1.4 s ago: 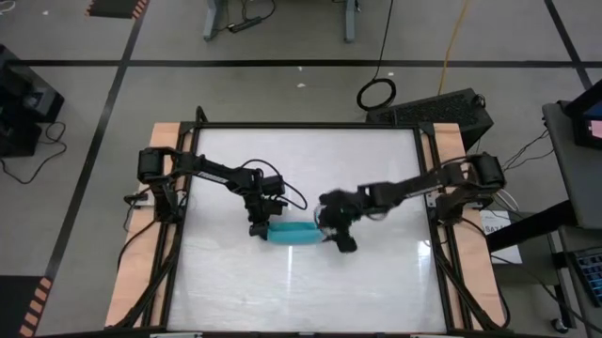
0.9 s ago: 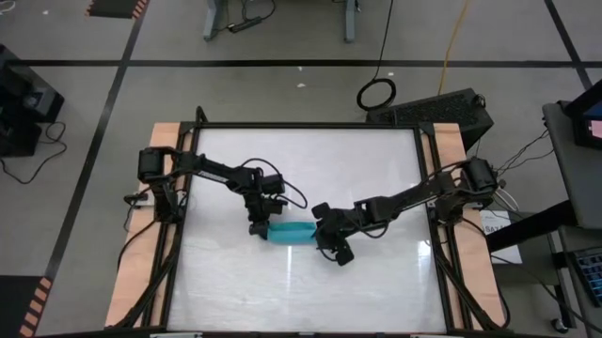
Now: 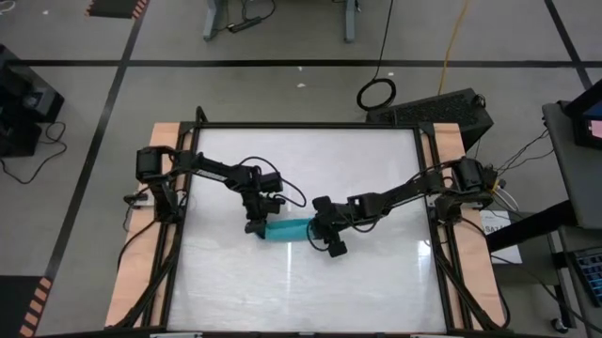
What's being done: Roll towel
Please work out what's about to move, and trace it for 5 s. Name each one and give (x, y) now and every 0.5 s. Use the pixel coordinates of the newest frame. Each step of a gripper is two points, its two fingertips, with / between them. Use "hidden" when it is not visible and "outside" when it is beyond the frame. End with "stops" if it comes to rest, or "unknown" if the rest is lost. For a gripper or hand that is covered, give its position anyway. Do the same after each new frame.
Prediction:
robot's left gripper: (264, 236)/(264, 238) (267, 220)/(263, 230) (273, 217)/(265, 230) (268, 225)/(261, 237) (270, 228)/(269, 230) (272, 232)/(270, 235) (276, 223)/(270, 232) (273, 208)/(266, 222) (283, 221)/(274, 237) (287, 227)/(278, 241) (287, 227)/(279, 241)
robot's right gripper: (313, 239)/(310, 231) (314, 238)/(312, 229) (314, 235)/(312, 224) (313, 230)/(313, 220) (316, 234)/(316, 233) (321, 243)/(321, 242) (323, 238)/(324, 237) (322, 237)/(323, 237) (322, 236)/(322, 236) (322, 236)/(322, 236) (322, 227)/(324, 222)

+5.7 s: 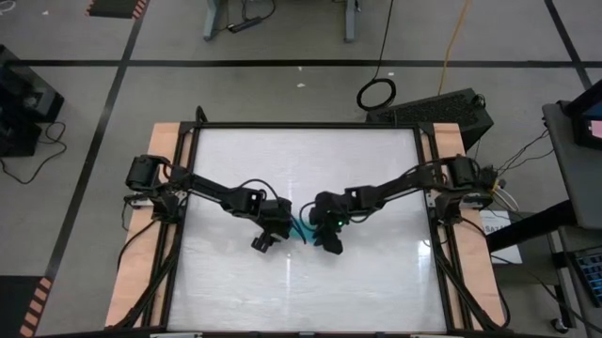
robot's left gripper: (288, 226)/(280, 241) (287, 227)/(279, 241) (290, 219)/(281, 234) (277, 182)/(273, 201) (244, 160)/(245, 179) (234, 176)/(237, 190) stops
robot's right gripper: (313, 244)/(313, 237) (315, 246)/(315, 241) (316, 233)/(315, 227) (346, 203)/(344, 195) (389, 182)/(389, 174) (392, 186)/(391, 179) (380, 195)/(380, 189) stops

